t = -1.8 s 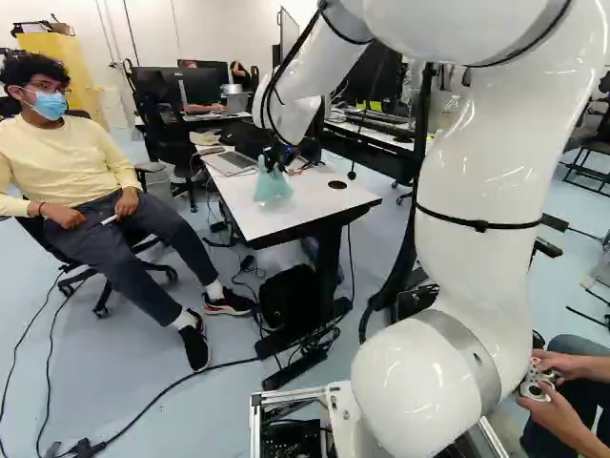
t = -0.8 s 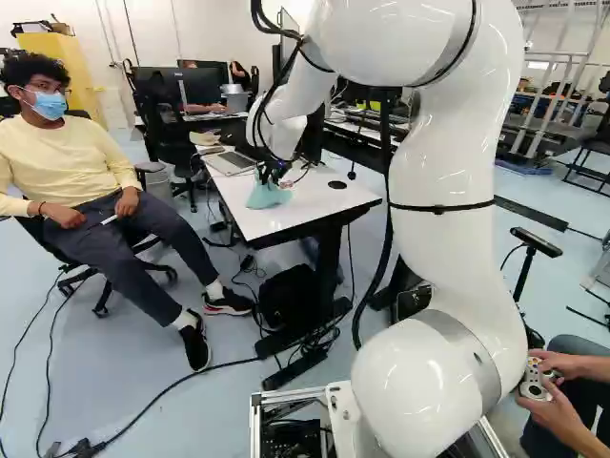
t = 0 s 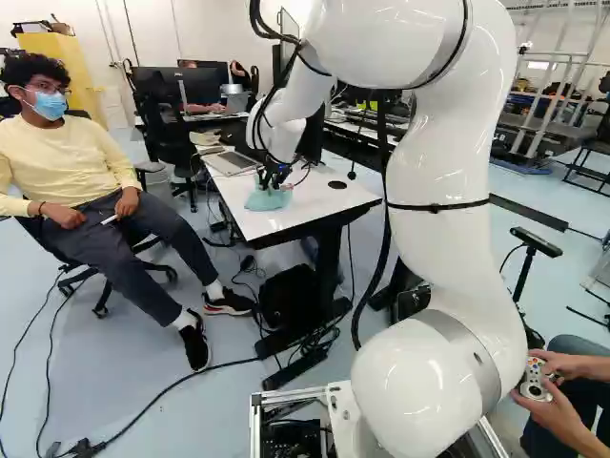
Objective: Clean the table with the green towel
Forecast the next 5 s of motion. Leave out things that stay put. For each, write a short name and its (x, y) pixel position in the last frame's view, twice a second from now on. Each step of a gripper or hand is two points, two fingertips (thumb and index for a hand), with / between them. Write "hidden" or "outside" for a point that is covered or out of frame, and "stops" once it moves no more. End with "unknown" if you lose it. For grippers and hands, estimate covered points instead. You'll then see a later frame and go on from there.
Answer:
operator's right hand: (542, 370)/(529, 352) (540, 368)/(529, 352) (535, 362)/(526, 354) stops
robot's right gripper: (264, 191)/(269, 191) (265, 196)/(271, 196) (259, 197)/(264, 196) (255, 191)/(260, 191) (266, 188)/(271, 188) (271, 192)/(277, 192) (266, 198)/(271, 198) (258, 195)/(264, 195) (266, 190)/(271, 189) (276, 192)/(282, 192) (270, 197)/(275, 197)

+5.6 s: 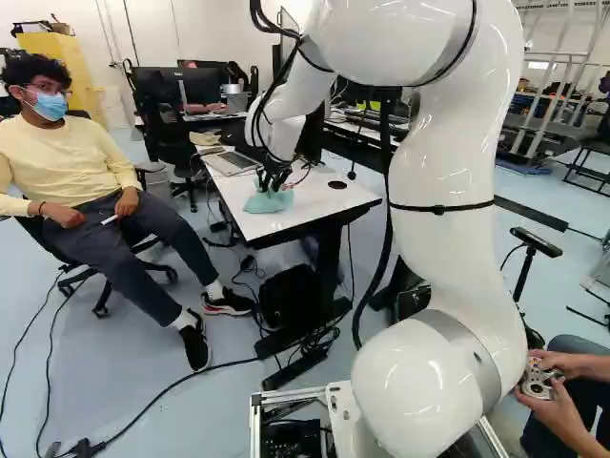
green towel: (268, 200) (268, 201) (268, 208) (270, 215) (272, 215) (278, 202) (291, 190) (305, 186) (316, 182) (323, 178) (326, 189)
operator's left hand: (553, 379)/(516, 389) (554, 381)/(516, 393) (555, 383)/(517, 398) (547, 380)/(516, 397) (544, 379)/(515, 396) (547, 378)/(517, 394) (546, 378)/(517, 398) (545, 379)/(518, 401) (546, 382)/(520, 402) stops
robot's right gripper: (264, 194)/(269, 194) (263, 191)/(269, 191) (263, 195)/(269, 195) (264, 202)/(271, 201) (266, 202)/(273, 202) (274, 191)/(280, 191) (289, 179)/(295, 179) (303, 176)/(309, 176) (315, 172)/(321, 172) (323, 167)/(328, 168) (323, 166)/(330, 167)

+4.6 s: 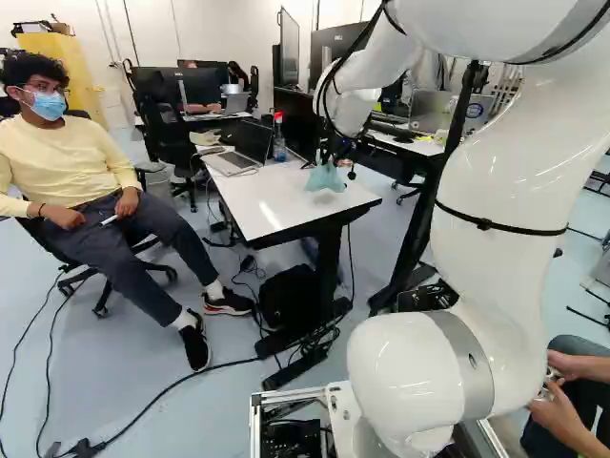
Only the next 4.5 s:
green towel: (324, 177) (326, 192) stops
operator's left hand: (548, 383)/(523, 403) (547, 382)/(523, 402) (547, 381)/(523, 402) (548, 378)/(526, 402) (547, 381)/(528, 402) outside outside (559, 407)/(547, 415) (554, 398)/(540, 406) (544, 398)/(527, 406)
operator's right hand: (543, 363)/(539, 351) (543, 363)/(539, 351) (543, 364)/(539, 352) (543, 362)/(539, 351) (545, 362)/(539, 352) (547, 360)/(545, 363) (550, 358)/(549, 369) (559, 356)/(557, 368) (568, 360)/(564, 370) outside
robot's right gripper: (323, 167)/(329, 168) (320, 166)/(332, 168) (310, 161)/(345, 167) (310, 161)/(345, 167) (310, 162)/(345, 168) (311, 166)/(346, 170) (312, 172)/(348, 176) (314, 182)/(351, 184) (314, 193)/(353, 193) (314, 201)/(354, 200)

